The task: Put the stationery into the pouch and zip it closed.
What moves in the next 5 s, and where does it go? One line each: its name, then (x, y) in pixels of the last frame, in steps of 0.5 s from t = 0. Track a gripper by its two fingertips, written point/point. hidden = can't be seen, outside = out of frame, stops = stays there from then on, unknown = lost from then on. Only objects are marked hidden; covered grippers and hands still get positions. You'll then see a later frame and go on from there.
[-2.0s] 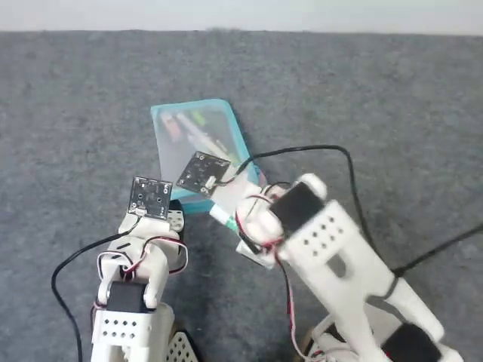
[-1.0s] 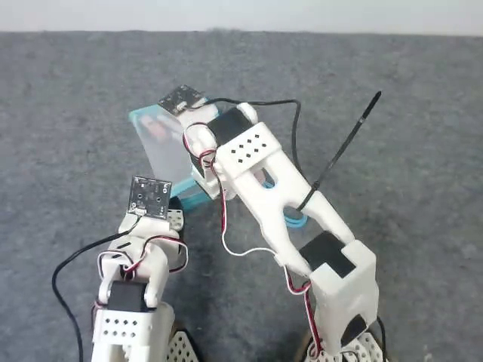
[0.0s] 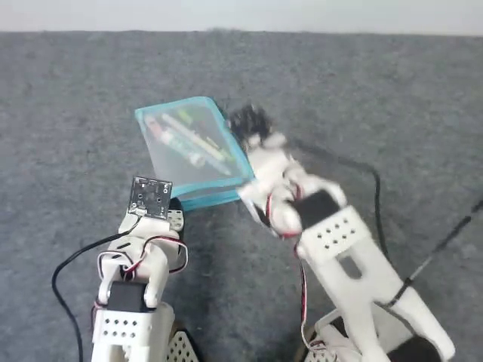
mesh pouch with blue trim: (196, 152) (196, 152) (196, 152) (196, 152) (198, 152) (201, 153) (213, 159) (216, 162) stops
green and white glue stick: (183, 149) (183, 149) (183, 149) (183, 148) (183, 148) (189, 148) (204, 151) (206, 154) stops
right gripper: (247, 171)/(263, 160) (249, 195)/(267, 185) (249, 190)/(263, 180) (254, 188)/(261, 183) (261, 184)/(267, 179) (265, 206)/(271, 201) (252, 238)/(260, 231) (243, 231)/(260, 220) (236, 223)/(258, 207) (235, 213)/(257, 197) (243, 203)/(255, 193)

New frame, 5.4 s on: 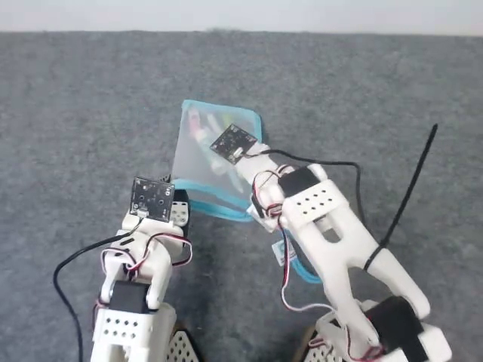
mesh pouch with blue trim: (218, 161) (232, 163) (223, 160) (216, 167) (203, 165) (195, 160) (197, 160) (198, 160) (198, 159) (201, 156) (214, 160)
green and white glue stick: (210, 152) (229, 155) (207, 155) (184, 159) (170, 155) (167, 151) (175, 152) (183, 152) (185, 152) (188, 149) (205, 154)
left gripper: (169, 181)/(174, 183) (166, 180)/(172, 182) (152, 180)/(158, 182) (143, 182)/(149, 184) (142, 185)/(148, 186) (143, 185)/(149, 187) (146, 185)/(152, 187) (148, 185)/(154, 186) (147, 182)/(153, 184) (152, 180)/(158, 183) (158, 180)/(164, 182)
right gripper: (249, 195)/(254, 190) (239, 212)/(244, 207) (233, 214)/(238, 210) (219, 229)/(223, 224) (208, 248)/(213, 229) (216, 246)/(224, 222) (231, 236)/(242, 217) (247, 227)/(260, 211) (244, 204)/(256, 194) (242, 190)/(250, 184) (231, 198)/(236, 193)

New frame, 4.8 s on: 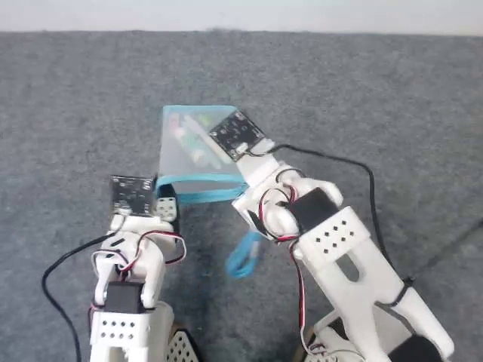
mesh pouch with blue trim: (203, 154) (230, 170) (216, 162) (214, 161) (212, 160) (212, 159) (214, 148) (215, 136) (215, 141) (214, 147) (222, 144)
green and white glue stick: (191, 148) (225, 164) (209, 154) (206, 152) (203, 150) (202, 149) (205, 141) (214, 134) (221, 143) (227, 153) (229, 145)
left gripper: (156, 179)/(162, 182) (162, 180)/(168, 183) (158, 184)/(165, 186) (160, 184)/(166, 187) (161, 185)/(167, 187) (161, 184)/(167, 187) (159, 180)/(173, 182) (162, 176)/(189, 179) (181, 179)/(213, 190) (199, 182)/(237, 201) (182, 182)/(207, 193)
right gripper: (242, 184)/(248, 179) (214, 219)/(219, 214) (235, 236)/(260, 204) (233, 232)/(256, 196) (231, 229)/(251, 189) (230, 218)/(246, 176) (236, 189)/(250, 169) (245, 167)/(251, 162) (245, 171)/(251, 166) (245, 175)/(251, 170) (256, 175)/(262, 170)

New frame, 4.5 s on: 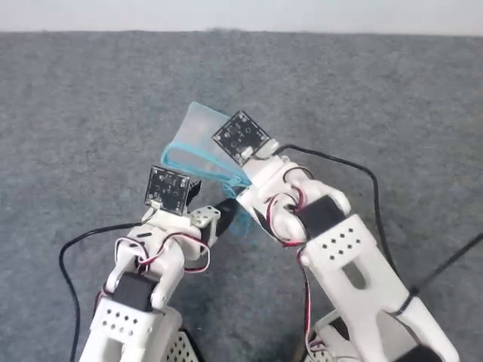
mesh pouch with blue trim: (214, 147) (222, 144) (231, 142) (275, 141) (282, 147) (278, 152) stops
green and white glue stick: (227, 153) (229, 145) (231, 137) (266, 135) (269, 141) (264, 148) stops
left gripper: (199, 182)/(237, 201) (182, 182)/(207, 193) (164, 182)/(177, 185) (149, 178)/(156, 177) (155, 178)/(169, 178) (163, 179)/(186, 181) (164, 179)/(188, 180) (166, 178)/(191, 180) (166, 178)/(192, 179) (174, 213)/(198, 220) (174, 213)/(198, 220)
right gripper: (245, 175)/(251, 170) (256, 175)/(262, 170) (266, 175)/(272, 170) (313, 174)/(320, 170) (316, 186)/(328, 180) (307, 200)/(325, 192) (304, 214)/(326, 204) (301, 227)/(326, 216) (306, 236)/(331, 225) (339, 245)/(350, 241) (343, 245)/(351, 242)

